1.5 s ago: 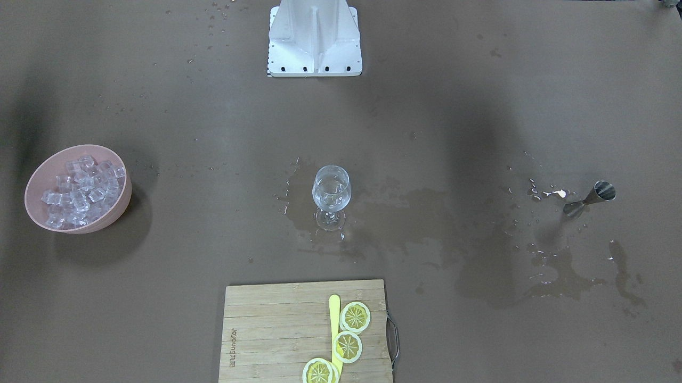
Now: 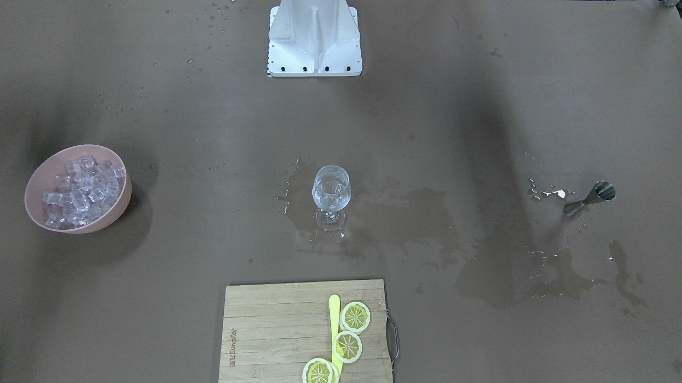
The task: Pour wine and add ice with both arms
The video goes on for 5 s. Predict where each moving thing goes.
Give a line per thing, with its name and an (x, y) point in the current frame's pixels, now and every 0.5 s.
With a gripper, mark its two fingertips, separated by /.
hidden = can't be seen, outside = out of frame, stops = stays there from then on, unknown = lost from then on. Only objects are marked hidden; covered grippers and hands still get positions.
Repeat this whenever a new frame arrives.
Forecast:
robot's left gripper: outside outside/(668, 169) (666, 188)/(629, 179) (640, 193)/(604, 184) (626, 199)/(591, 191) (628, 207)/(593, 199) (624, 207)/(589, 198) (615, 202)/(582, 191) (611, 197)/(578, 187) (608, 196)/(576, 186) (610, 200)/(577, 191)
robot's right gripper: outside outside (33, 198)/outside (65, 197)/(23, 189) (80, 182)/(40, 174) (89, 177)/(54, 169) (94, 178)/(61, 171) (96, 181)/(67, 175) (95, 182)/(73, 177) stops

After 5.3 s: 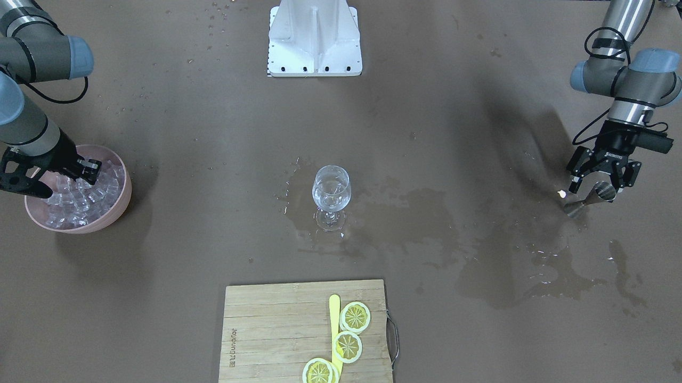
steel jigger: (589, 199) (589, 199) (589, 199) (589, 199) (589, 199) (589, 199) (589, 199) (590, 200) (591, 201) (586, 203) (573, 207)
clear ice cube: (51, 198) (51, 198) (51, 198) (51, 198) (51, 198) (51, 198) (50, 198) (47, 200) (44, 202) stops
robot's left gripper: (606, 202)/(572, 194) (600, 203)/(567, 195) (604, 205)/(570, 198) (600, 209)/(569, 203) (596, 210)/(571, 205) (593, 210)/(573, 206) (594, 210)/(577, 207) (593, 210)/(578, 207) (590, 210)/(581, 209) (588, 211)/(580, 209) (576, 215)/(567, 212)
robot's right gripper: (94, 181)/(78, 177) (93, 181)/(81, 178) (86, 182)/(75, 179) (77, 182)/(65, 180) (69, 186)/(56, 184) (66, 191)/(53, 189) (62, 192)/(49, 190) (54, 195)/(41, 193) (51, 199)/(37, 198) stops

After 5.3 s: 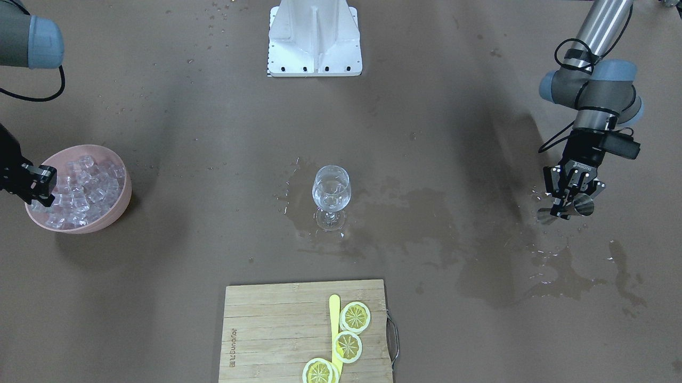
steel jigger: (567, 210) (544, 204) (522, 199) (486, 196) (442, 185) (396, 172) (389, 173) (382, 174) (377, 175) stops
clear ice cube: (38, 205) (44, 209) (49, 212) (50, 213) (43, 211) (32, 208) stops
robot's left gripper: (564, 219)/(555, 217) (538, 224)/(529, 221) (517, 212)/(507, 208) (482, 210)/(471, 206) (433, 198)/(423, 195) (401, 188)/(390, 186) (391, 186)/(381, 184) (385, 187)/(375, 185) stops

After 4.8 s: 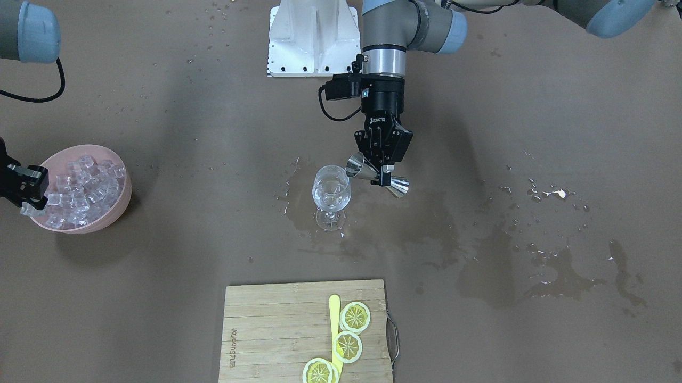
steel jigger: (376, 176) (373, 172) (370, 169) (371, 169) (372, 170) (373, 170) (371, 169) (368, 167) (373, 169) (399, 180) (426, 192)
clear ice cube: (29, 210) (34, 211) (39, 212) (49, 216) (65, 216) (85, 213) (99, 212) (111, 211) (130, 212) (166, 215) (203, 218)
robot's left gripper: (384, 188)/(377, 187) (376, 182)/(371, 181) (376, 180)/(371, 180) (375, 180)/(372, 180) (377, 181)/(375, 181) (378, 181)/(376, 181) (378, 180)/(377, 181) (375, 181)/(375, 181) (370, 176)/(370, 177) (390, 189)/(387, 189) (432, 204)/(425, 203)
robot's right gripper: (42, 204)/(27, 203) (45, 205)/(30, 203) (52, 207)/(37, 205) (61, 212)/(45, 211) (74, 212)/(58, 211) (96, 208)/(80, 209) (108, 208)/(92, 209) (114, 207)/(98, 208) (135, 204)/(119, 206) (164, 209)/(148, 212) (212, 211)/(196, 214)

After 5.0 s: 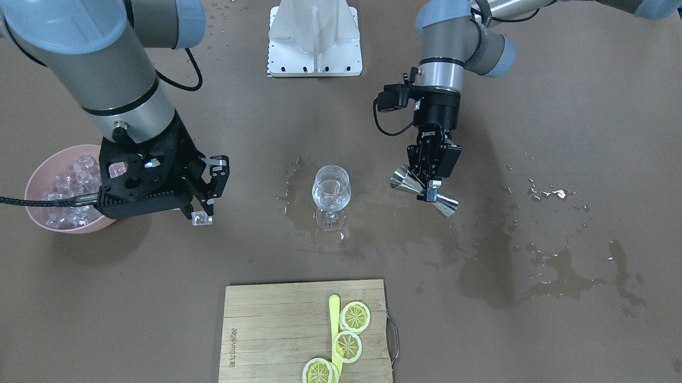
steel jigger: (424, 191) (467, 199) (509, 207) (549, 209) (586, 205) (603, 205) (605, 208) (604, 211) (602, 214) stops
clear ice cube: (201, 218) (242, 207) (284, 197) (311, 187) (325, 178) (331, 180) (331, 190) stops
robot's left gripper: (429, 203)/(424, 202) (479, 215)/(470, 212) (513, 223)/(503, 220) (552, 225)/(541, 222) (594, 215)/(583, 212) (601, 215)/(591, 212) (603, 218)/(593, 215) (603, 221)/(593, 219) (600, 226)/(591, 223) stops
robot's right gripper: (209, 211)/(193, 214) (260, 198)/(244, 202) (292, 189)/(278, 193) (321, 180)/(308, 184) (333, 172)/(320, 176) (331, 171)/(319, 175) (338, 167)/(315, 175) (327, 168)/(278, 181) (238, 184)/(182, 193) (120, 204)/(56, 212) (17, 224)/outside

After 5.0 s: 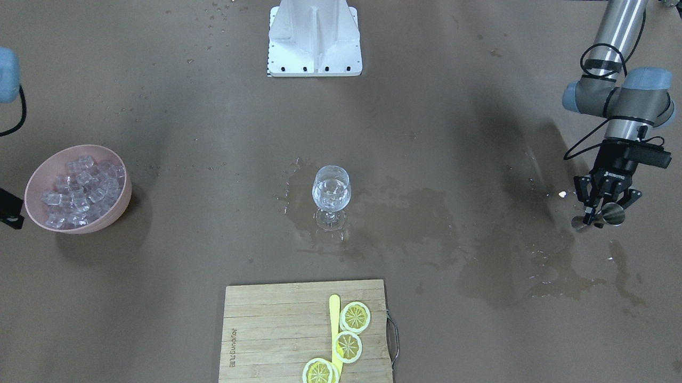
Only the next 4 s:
steel jigger: (600, 217) (595, 221) (590, 226) stops
robot's left gripper: (596, 228)/(587, 225) (598, 229)/(585, 226) (599, 230)/(581, 225) (605, 229)/(573, 219) (622, 227)/(582, 215) (672, 223)/(631, 212) outside outside outside
robot's right gripper: (20, 223)/outside outside outside outside outside stops

